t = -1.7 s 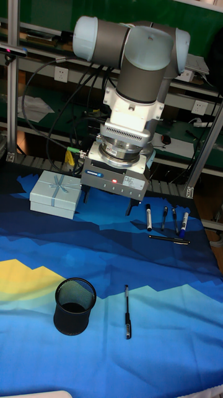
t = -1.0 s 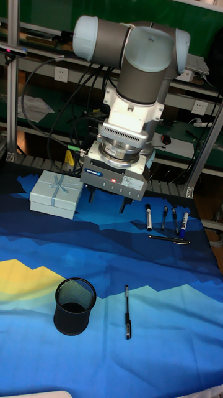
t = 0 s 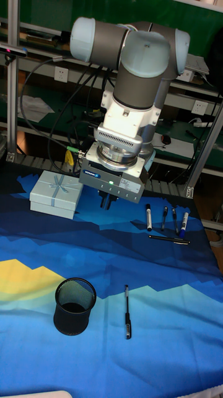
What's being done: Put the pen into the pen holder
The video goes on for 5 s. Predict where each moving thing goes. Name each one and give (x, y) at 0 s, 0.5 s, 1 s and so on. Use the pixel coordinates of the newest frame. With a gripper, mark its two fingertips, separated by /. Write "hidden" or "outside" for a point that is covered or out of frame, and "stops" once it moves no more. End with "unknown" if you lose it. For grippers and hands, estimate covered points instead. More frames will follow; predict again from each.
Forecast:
black two-finger gripper: (102, 208)/(107, 210) (97, 212)/(101, 214) (98, 214)/(102, 215) (100, 211)/(104, 213) (100, 212)/(105, 213) (99, 216)/(104, 217) (99, 219)/(104, 221) (100, 225)/(105, 226) (102, 233)/(107, 235) (119, 244)/(124, 245) (132, 252)/(141, 253)

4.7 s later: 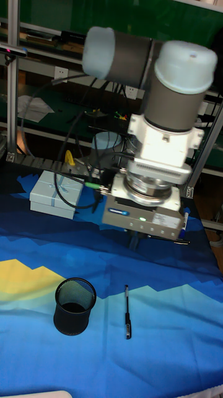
black two-finger gripper: (130, 249)/(135, 250) (135, 255)/(146, 257) (141, 263)/(160, 265) (143, 267)/(160, 269) (143, 267)/(154, 268) (143, 264)/(155, 264) (144, 260)/(155, 261) (144, 263)/(155, 264) (144, 267)/(155, 268) (140, 276)/(154, 277) (136, 284)/(153, 286)

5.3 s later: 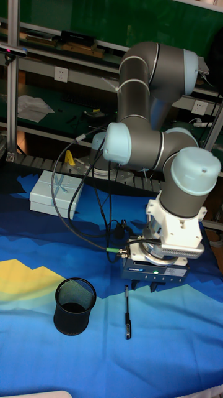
black gel pen: (128, 313) (128, 313) (128, 313) (128, 313) (128, 313) (128, 313) (128, 313) (128, 313) (128, 312) (128, 310) (128, 308)
black two-finger gripper: (133, 290)/(152, 292) (129, 293)/(144, 295) (125, 296)/(136, 297) (123, 296)/(134, 298) (122, 296)/(134, 297) (121, 296)/(134, 297) (122, 297)/(133, 298) (124, 298)/(131, 299) (125, 298)/(130, 298) (125, 295)/(130, 296) (125, 293)/(131, 294)

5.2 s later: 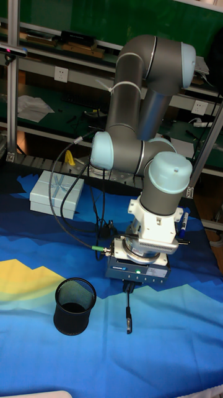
black gel pen: (129, 307) (125, 297) (122, 287) (121, 282) (121, 278) (121, 274) (120, 272) (120, 273) (121, 276) (121, 278) (122, 279)
black two-finger gripper: (125, 292)/(131, 293) (122, 281)/(127, 282) (118, 270)/(124, 271) (118, 265)/(123, 266) (117, 261)/(123, 262) (117, 257)/(123, 258) (116, 254)/(121, 255) (115, 255)/(121, 256) (115, 258)/(122, 258) (115, 260)/(122, 261) (116, 261)/(123, 262)

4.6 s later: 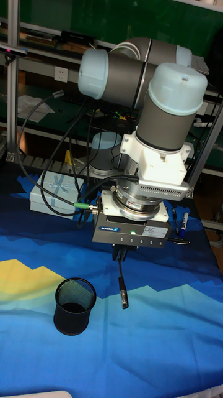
black gel pen: (122, 278) (123, 279) (124, 281) (126, 283) (128, 285) (128, 283) (123, 279) (107, 272) (92, 264) (79, 256) (70, 249)
black two-finger gripper: (115, 261)/(122, 261) (116, 261)/(123, 262) (118, 263)/(125, 264) (120, 265)/(127, 266) (123, 267)/(130, 268) (120, 266)/(127, 266) (114, 262)/(121, 262) (97, 256)/(104, 256) (83, 249)/(89, 249) (72, 240)/(78, 240) (65, 234)/(71, 234)

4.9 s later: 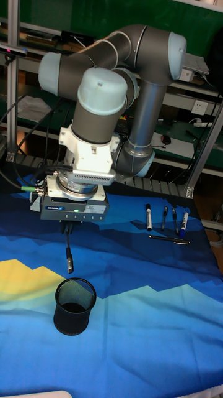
black gel pen: (69, 249) (73, 252) (78, 255) (81, 260) (81, 263) (82, 267) (82, 271) (82, 274) (80, 271) (79, 271) (78, 272)
black two-finger gripper: (64, 234)/(70, 234) (69, 236)/(75, 236) (75, 237)/(80, 238) (78, 242)/(84, 242) (79, 245)/(84, 246) (79, 248)/(84, 249) (79, 251)/(85, 252) (79, 254)/(85, 255) (78, 252)/(84, 252) (77, 251)/(82, 252) (76, 252)/(81, 252)

